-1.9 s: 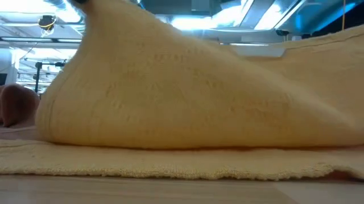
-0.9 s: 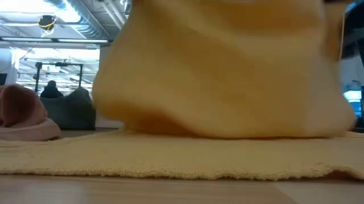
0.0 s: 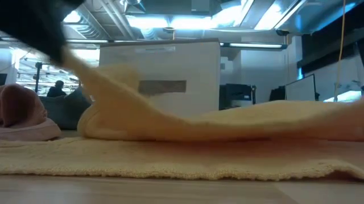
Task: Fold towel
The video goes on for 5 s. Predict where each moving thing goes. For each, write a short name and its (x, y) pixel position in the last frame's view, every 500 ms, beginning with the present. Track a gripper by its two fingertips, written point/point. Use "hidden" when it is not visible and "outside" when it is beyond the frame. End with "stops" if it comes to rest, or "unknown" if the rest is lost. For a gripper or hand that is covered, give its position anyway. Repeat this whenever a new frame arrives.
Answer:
yellow towel: (182, 139) (180, 134) (168, 136) (168, 143) stops
beige fabric storage box: (159, 86) (159, 86) (159, 86) (159, 86) (159, 86) (163, 87) (191, 82) (220, 88) (235, 94) (247, 93) (249, 93)
left gripper: (59, 66)/(64, 61) outside outside outside (146, 23)/(151, 20) (133, 27)/(138, 24) (129, 28)/(133, 25) stops
right gripper: outside outside outside outside (212, 15)/(217, 12) (204, 46)/(210, 43) (224, 51)/(230, 49) (252, 61)/(256, 59) (268, 72)/(272, 70) (278, 62)/(282, 59) (277, 38)/(281, 34)

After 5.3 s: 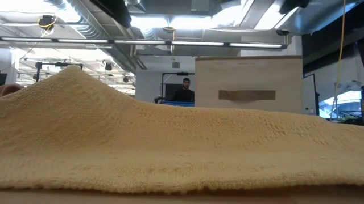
yellow towel: (168, 143) (168, 143) (168, 143) (168, 143) (171, 141) (172, 141) (170, 144) (169, 144) (169, 144) (166, 138) (197, 104)
left gripper: (127, 28)/(131, 24) outside outside (0, 146)/(10, 138) (5, 169)/(22, 160) (4, 170)/(13, 159) (0, 170)/(0, 158) (0, 169)/(0, 158) (0, 163)/(0, 156) (1, 77)/(8, 74) outside

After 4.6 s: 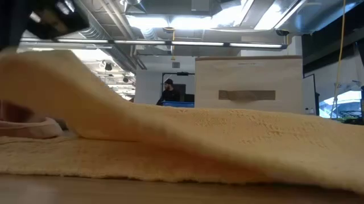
yellow towel: (165, 136) (205, 96) (205, 105) (211, 105) (209, 108) (205, 107) (207, 105) (199, 107) (189, 127) (184, 128) (182, 125)
left gripper: (1, 56)/(10, 53) outside outside outside outside (124, 14)/(128, 11) (108, 21)/(113, 18) (86, 38)/(92, 34) (55, 87)/(64, 82) (21, 77)/(32, 74) (0, 63)/(8, 61)

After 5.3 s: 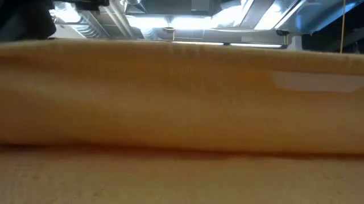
yellow towel: (182, 125) (182, 113) (182, 110) (182, 148) (182, 163) (182, 163) (182, 163) (182, 163) (183, 164) stops
left gripper: (0, 65)/(0, 62) outside outside outside outside outside outside (106, 112)/(111, 109) (107, 106)/(113, 103) (108, 95)/(115, 92) (69, 110)/(77, 108)

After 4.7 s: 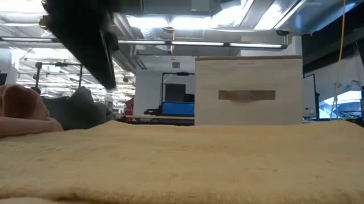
left gripper: (109, 90)/(115, 87) (43, 124)/(51, 122) (16, 118)/(24, 116) (34, 79)/(39, 76) outside outside outside outside outside outside outside

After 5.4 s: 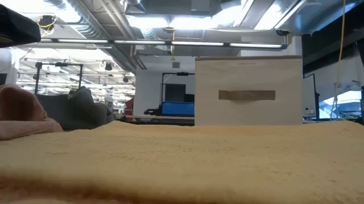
yellow towel: (185, 164) (176, 154) (180, 122) (182, 102) (182, 102) (182, 114) (184, 146) (184, 164) stops
left gripper: outside outside outside outside outside outside outside (114, 124)/(119, 117) (140, 94)/(146, 92) (151, 115)/(156, 113) (153, 115)/(158, 113)

